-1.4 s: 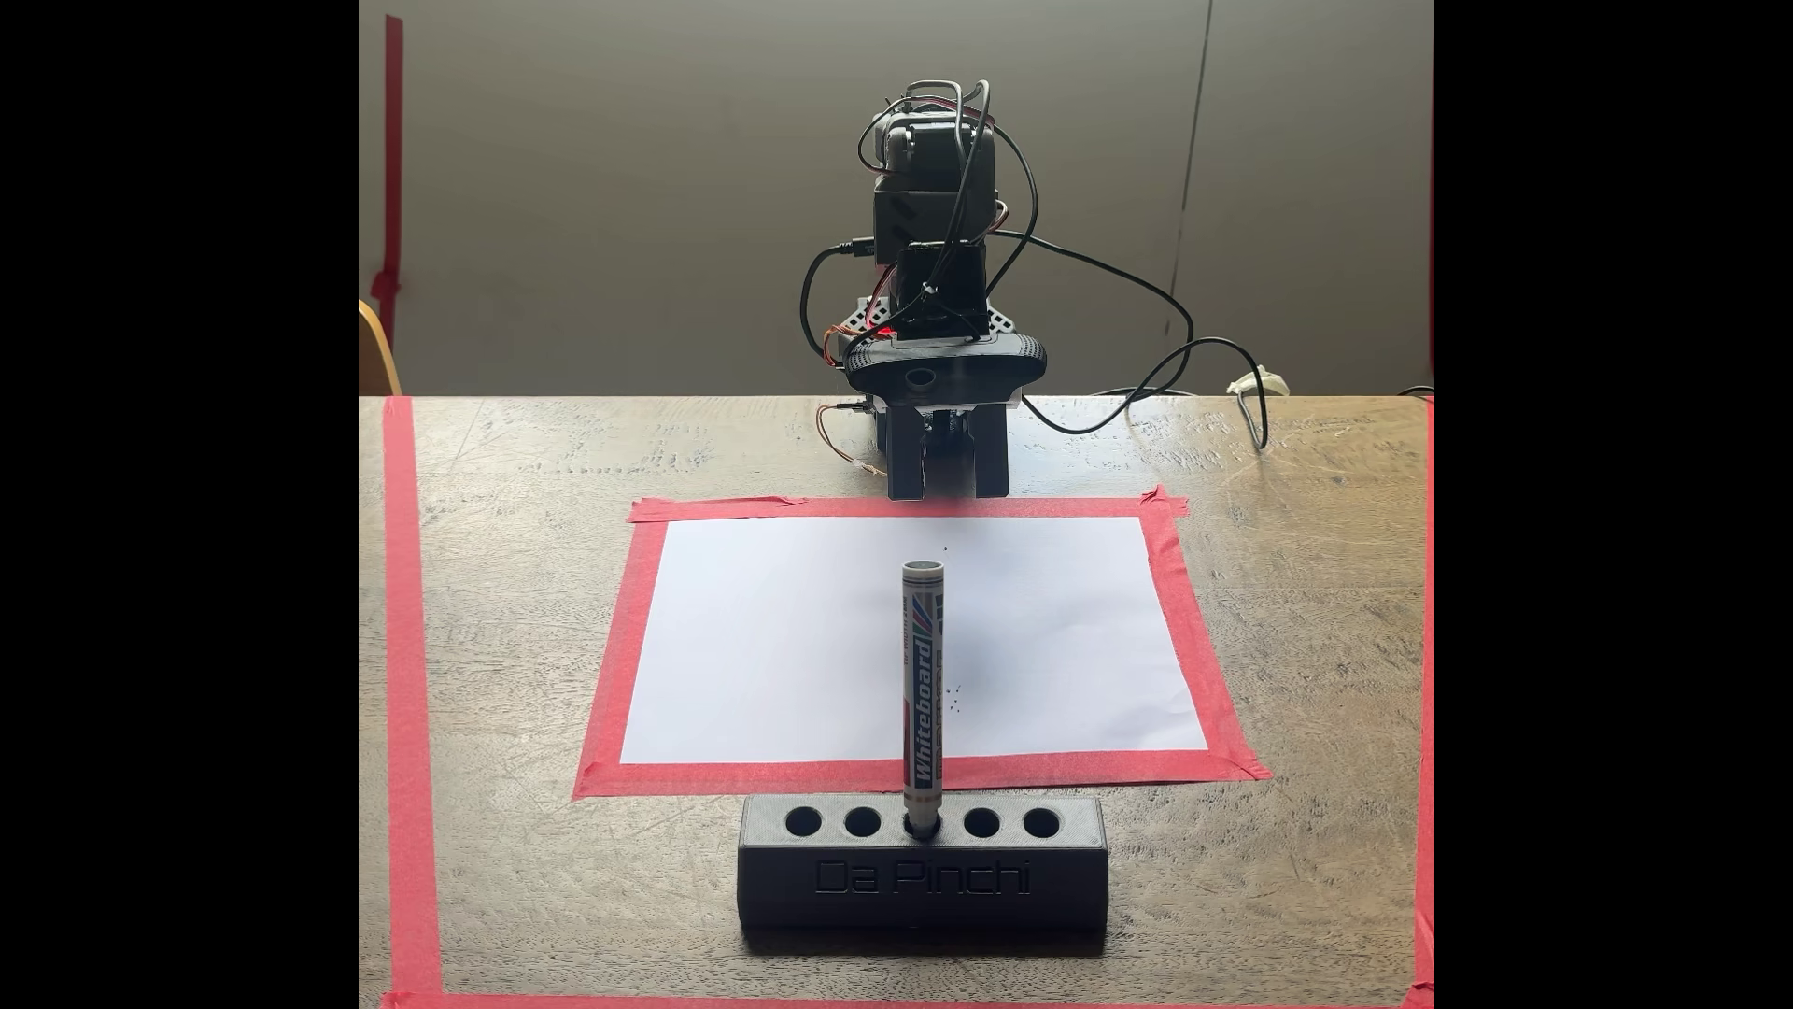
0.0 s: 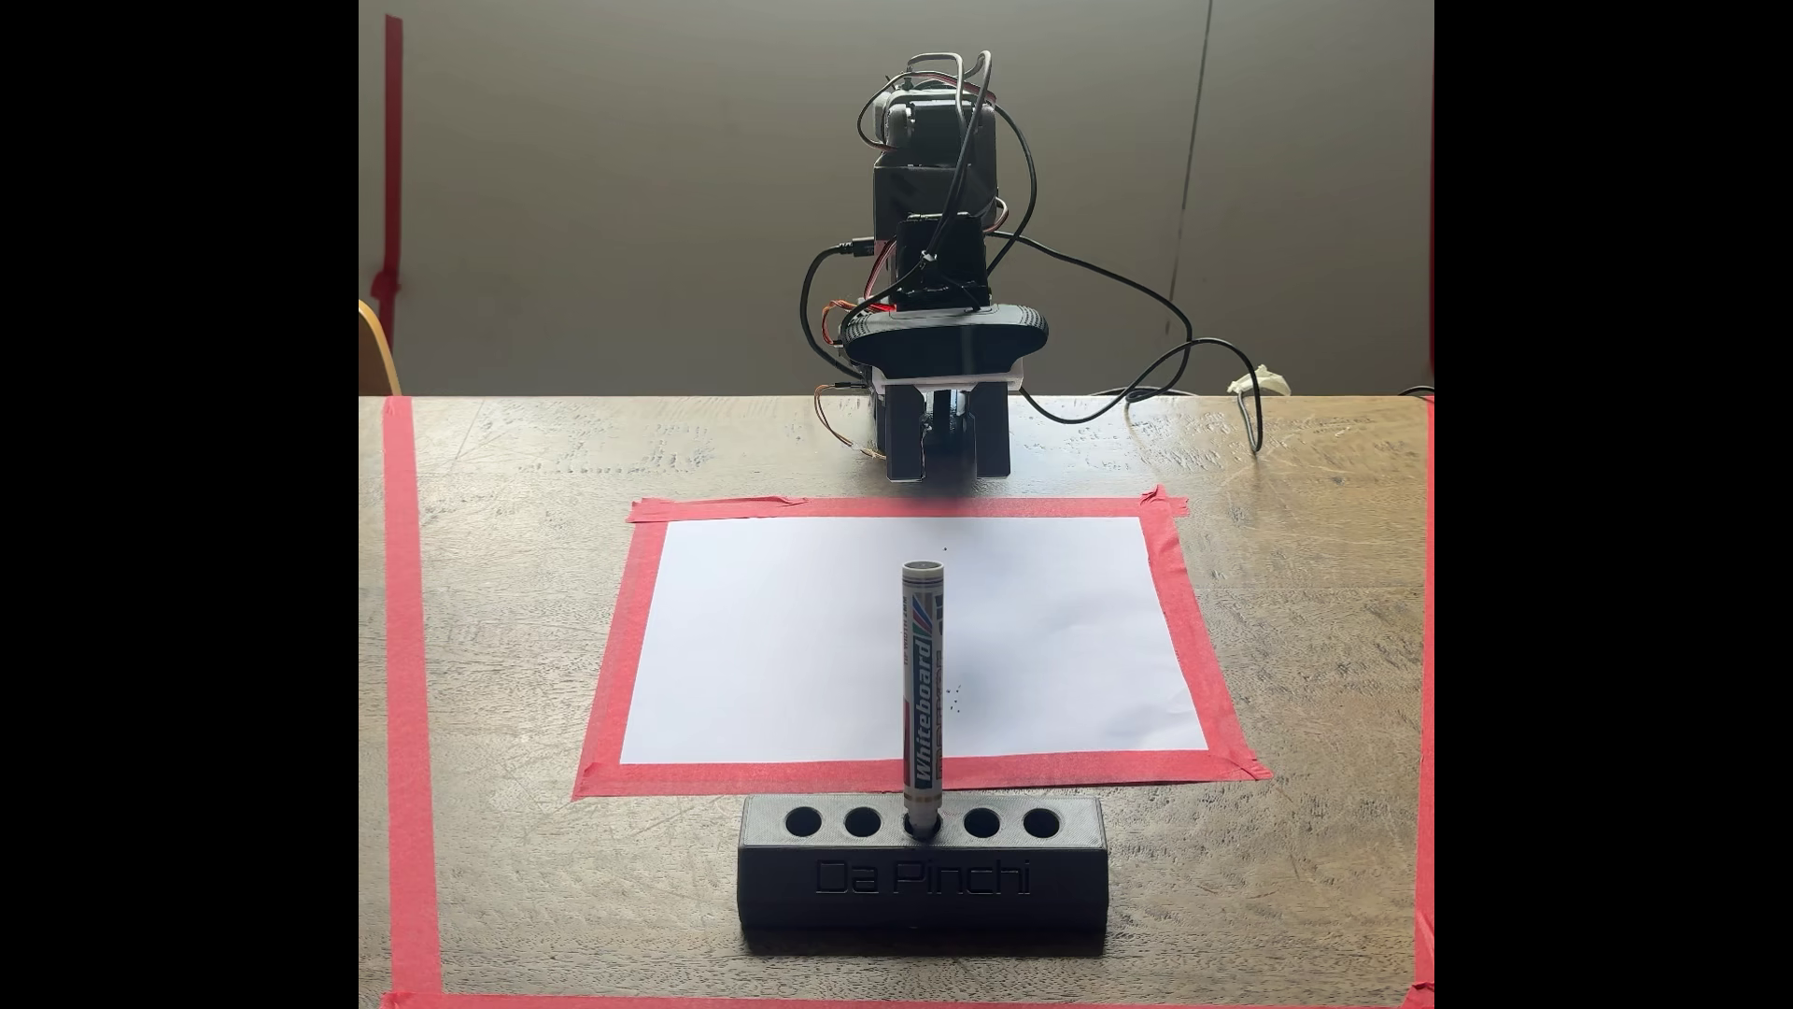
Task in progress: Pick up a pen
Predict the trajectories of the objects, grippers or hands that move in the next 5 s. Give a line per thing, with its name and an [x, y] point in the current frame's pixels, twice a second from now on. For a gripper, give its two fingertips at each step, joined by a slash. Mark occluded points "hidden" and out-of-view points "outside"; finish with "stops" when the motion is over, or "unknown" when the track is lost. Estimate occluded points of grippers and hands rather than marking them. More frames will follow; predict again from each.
black robot gripper: [905, 476]/[995, 474] [919, 384]/[1023, 378] [924, 434]/[1037, 432] [893, 526]/[1006, 527] [873, 588]/[987, 591] [858, 608]/[972, 612] [841, 611]/[952, 617] [840, 609]/[949, 615] [858, 610]/[965, 612] stops

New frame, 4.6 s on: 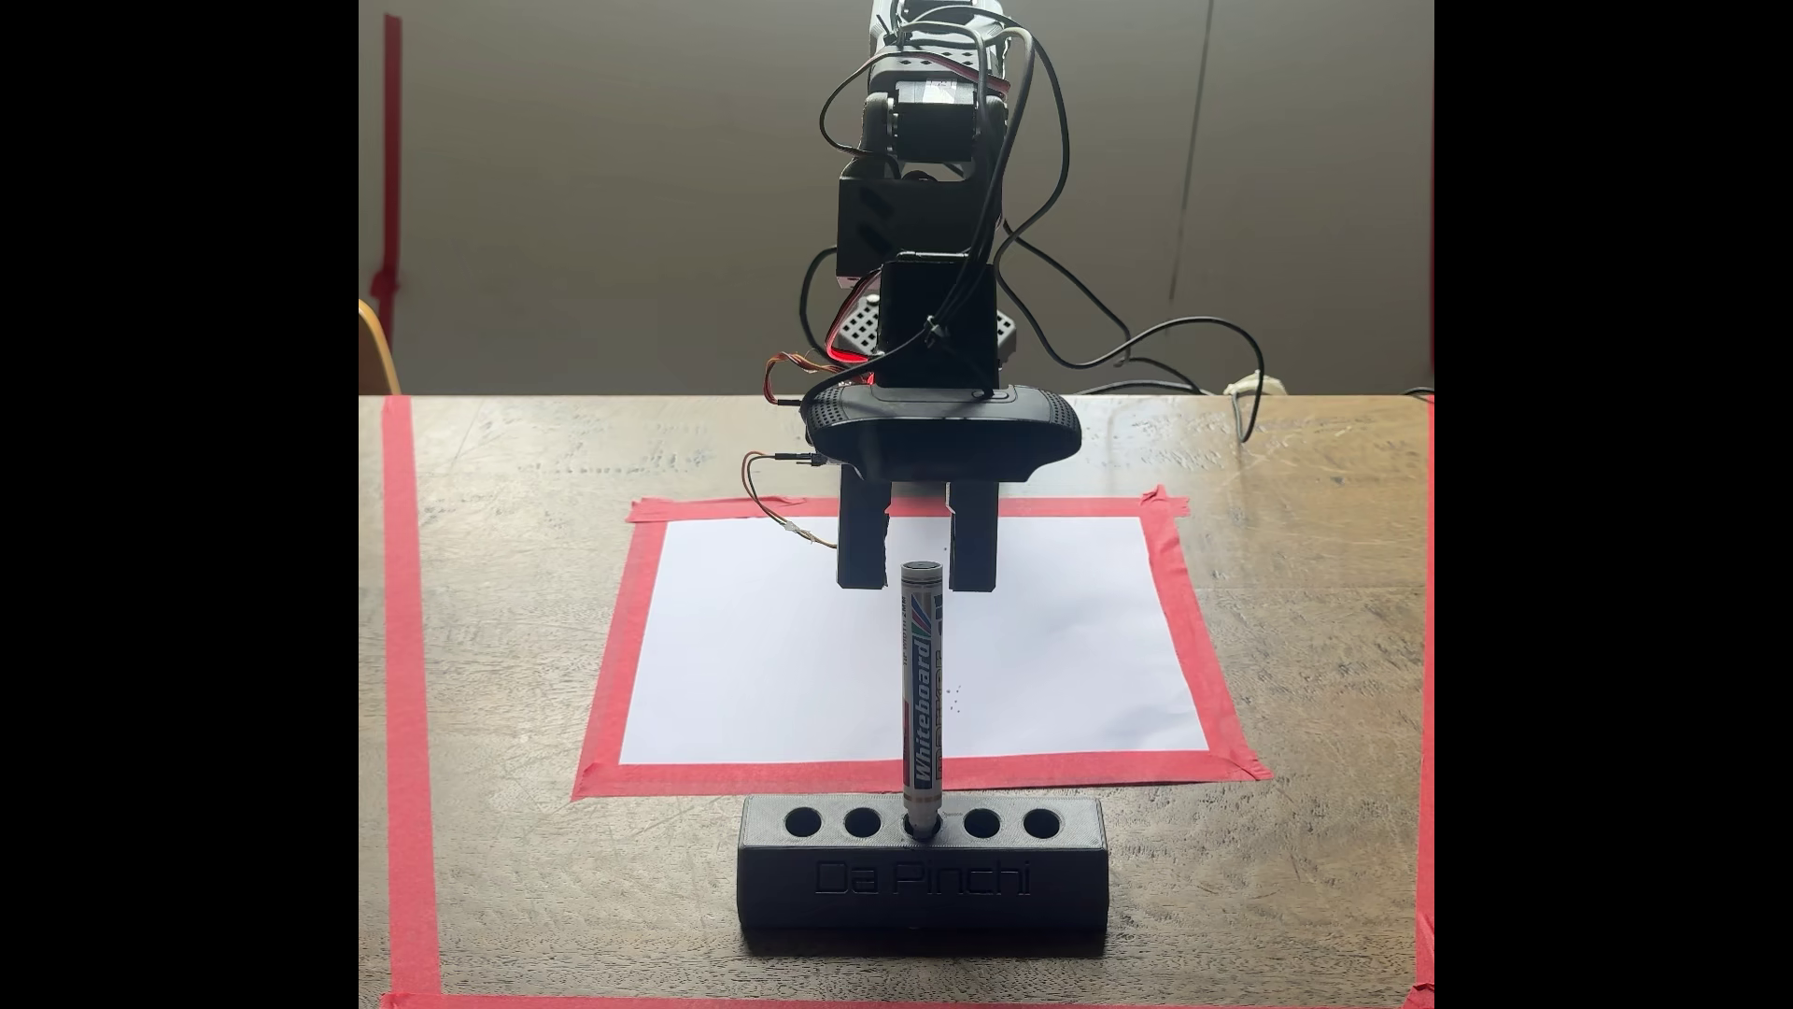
whiteboard marker pen: [922, 709] [922, 709] [922, 709] [922, 709] [922, 709] [922, 709] [922, 709] [924, 709] [920, 684] [892, 622] [899, 499]
black robot gripper: [863, 586]/[972, 589] [863, 603]/[971, 604] [863, 619]/[969, 619] [863, 617]/[969, 619] [869, 619]/[967, 619] [875, 619]/[962, 619] [881, 619]/[959, 619] [885, 617]/[961, 617] [883, 594]/[961, 594] [853, 537]/[930, 539] [860, 418]/[936, 418]

